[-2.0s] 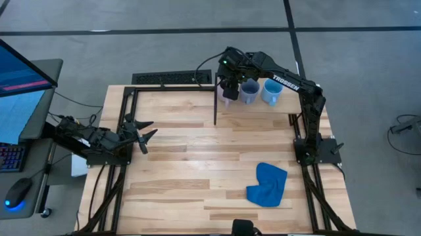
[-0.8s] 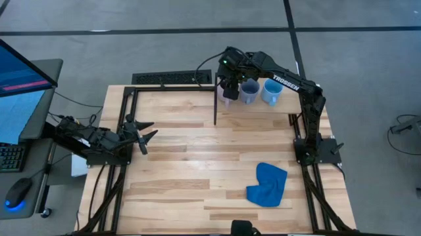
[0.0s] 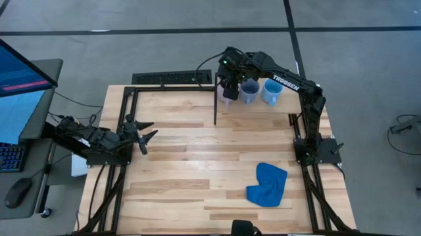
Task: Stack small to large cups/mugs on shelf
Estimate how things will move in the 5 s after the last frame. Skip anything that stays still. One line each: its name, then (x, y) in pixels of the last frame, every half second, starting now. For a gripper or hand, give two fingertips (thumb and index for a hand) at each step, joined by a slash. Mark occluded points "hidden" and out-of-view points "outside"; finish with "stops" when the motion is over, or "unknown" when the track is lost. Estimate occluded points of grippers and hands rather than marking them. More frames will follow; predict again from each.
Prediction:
robot's right gripper: (226, 86)/(229, 75) (225, 86)/(228, 74) (225, 86)/(228, 74) (225, 81)/(229, 69) (229, 72)/(235, 59) (250, 96)/(254, 81) (256, 118)/(259, 104) (258, 129)/(260, 116) (254, 131)/(257, 119) (255, 127)/(255, 127) (257, 128)/(257, 128)

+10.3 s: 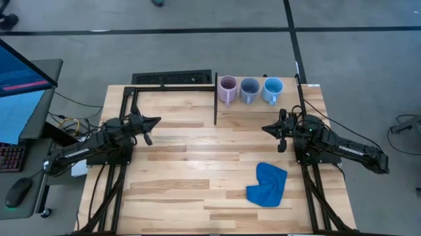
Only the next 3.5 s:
human hand: outside outside outside outside outside outside (0, 205)/(5, 196) (1, 198)/(11, 188)

